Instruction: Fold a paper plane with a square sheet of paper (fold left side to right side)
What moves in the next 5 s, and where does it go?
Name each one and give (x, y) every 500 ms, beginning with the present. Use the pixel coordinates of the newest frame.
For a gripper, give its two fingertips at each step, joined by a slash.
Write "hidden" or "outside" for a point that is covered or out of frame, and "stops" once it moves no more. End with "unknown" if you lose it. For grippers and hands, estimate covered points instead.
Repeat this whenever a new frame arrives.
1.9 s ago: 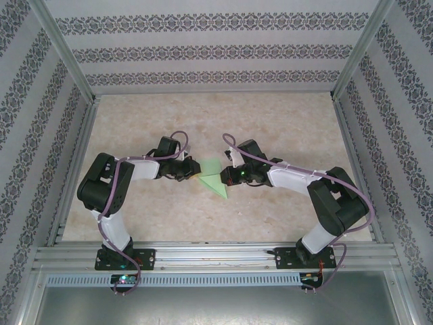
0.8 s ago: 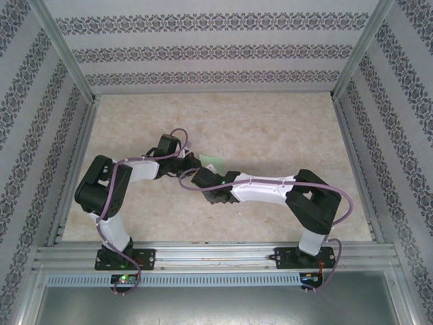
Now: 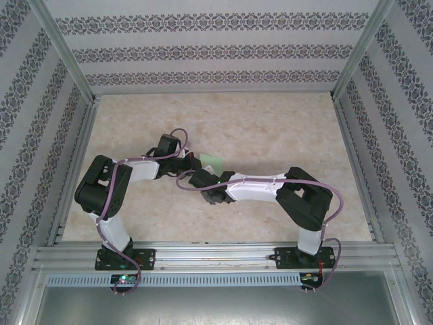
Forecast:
robot's left gripper: (203, 168)/(203, 168) (203, 169)/(204, 168) (189, 160)/(195, 156) (185, 168)/(192, 165) (196, 179)/(203, 175) (204, 185)/(211, 181) (207, 182)/(212, 179) stops

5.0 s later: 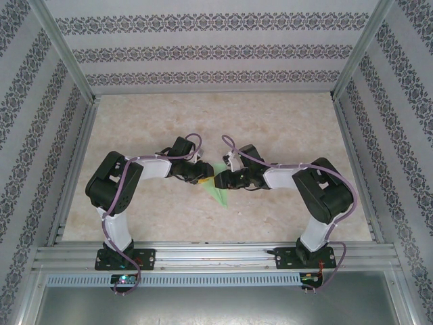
robot's left gripper: (208, 179)/(214, 176) (208, 179)/(214, 176) (208, 179)/(214, 176) (208, 179)/(214, 176) (205, 177)/(213, 173) (202, 171)/(208, 169) (213, 184)/(214, 183) (214, 187)/(214, 187) (214, 184)/(214, 184) stops
robot's right gripper: (213, 184)/(218, 185) (217, 185)/(217, 185) (219, 184)/(220, 184) (219, 183)/(225, 183) (228, 185)/(236, 185) (227, 186)/(232, 186) (229, 186)/(229, 186) (226, 190)/(227, 190) (220, 196)/(220, 197) (219, 196)/(219, 196) (221, 199)/(221, 199)

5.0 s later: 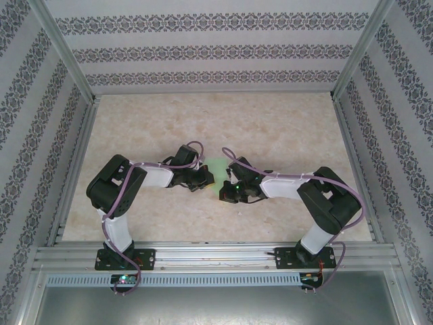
robot's left gripper: (214, 183)/(214, 183) (214, 183)/(214, 183) (214, 183)/(214, 183) (211, 180)/(212, 180) (218, 192)/(218, 192) (220, 190)/(220, 190) (217, 189)/(217, 189) (205, 180)/(206, 180) (197, 171)/(202, 169) (196, 177)/(203, 174) (197, 171)/(204, 167)
robot's right gripper: (221, 199)/(221, 199) (227, 203)/(228, 203) (221, 194)/(221, 194) (223, 196)/(224, 196) (223, 196)/(224, 197) (224, 197)/(224, 197) (224, 197)/(224, 197) (224, 196)/(225, 196) (227, 179)/(235, 179) (222, 181)/(226, 181) (224, 177)/(224, 177)

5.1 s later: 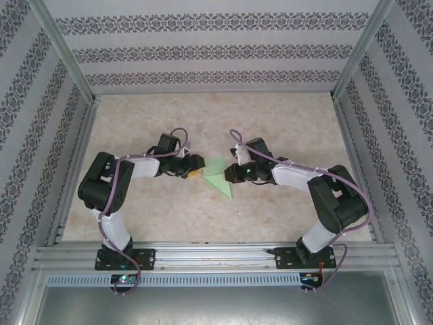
robot's left gripper: (198, 171)/(205, 166) (204, 166)/(207, 164) (207, 163)/(207, 163) (208, 161)/(208, 161) (208, 162)/(208, 162) (208, 162)/(208, 162) (206, 163)/(209, 161) (184, 158)/(192, 153) (181, 166)/(188, 161) (185, 174)/(192, 169) (192, 179)/(200, 174)
robot's right gripper: (224, 177)/(224, 177) (224, 177)/(224, 177) (231, 175)/(239, 174) (218, 192)/(230, 185) (215, 193)/(225, 187) (219, 194)/(225, 191) (222, 192)/(223, 192) (222, 193)/(222, 193) (222, 193)/(223, 193) (223, 194)/(223, 194) (220, 197)/(220, 197)

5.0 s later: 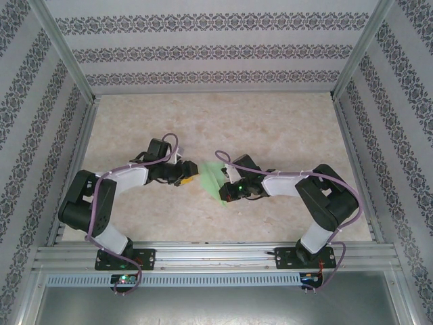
robot's left gripper: (192, 179)/(200, 174) (202, 185)/(210, 180) (208, 181)/(215, 176) (208, 179)/(216, 175) stops
robot's right gripper: (220, 197)/(220, 197) (220, 196)/(221, 196) (220, 196)/(220, 196) (219, 197)/(220, 197) (218, 194)/(221, 194) (219, 184)/(224, 185) (218, 183)/(219, 183) (221, 185)/(221, 185) stops

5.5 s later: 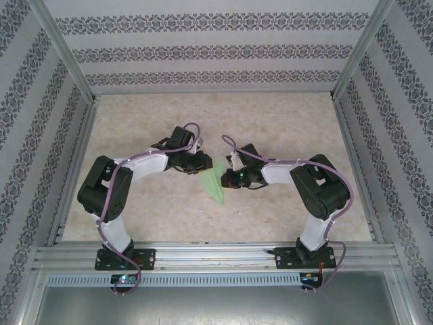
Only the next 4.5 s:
robot's left gripper: (209, 169)/(212, 167) (216, 174)/(217, 174) (215, 177)/(215, 177) stops
robot's right gripper: (221, 185)/(222, 185) (221, 185)/(222, 185) (221, 185)/(222, 185) (221, 185)/(222, 185) (224, 175)/(226, 176) (216, 194)/(217, 194) (218, 196)/(219, 196) (219, 196)/(223, 197) (220, 199)/(223, 200) (220, 200)/(222, 200)

